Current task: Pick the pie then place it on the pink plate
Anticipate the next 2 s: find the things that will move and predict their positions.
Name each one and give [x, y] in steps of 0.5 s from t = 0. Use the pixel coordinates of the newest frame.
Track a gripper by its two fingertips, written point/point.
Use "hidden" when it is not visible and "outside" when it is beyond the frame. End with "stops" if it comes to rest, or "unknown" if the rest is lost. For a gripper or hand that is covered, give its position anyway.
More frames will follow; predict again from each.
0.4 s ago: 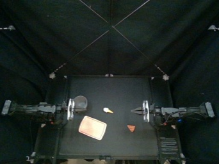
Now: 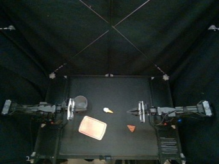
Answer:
robot's right gripper: [130, 113]/[130, 113] [128, 116]/[128, 109] [129, 124]/[128, 117] [141, 132]/[143, 125] [134, 130]/[138, 124]

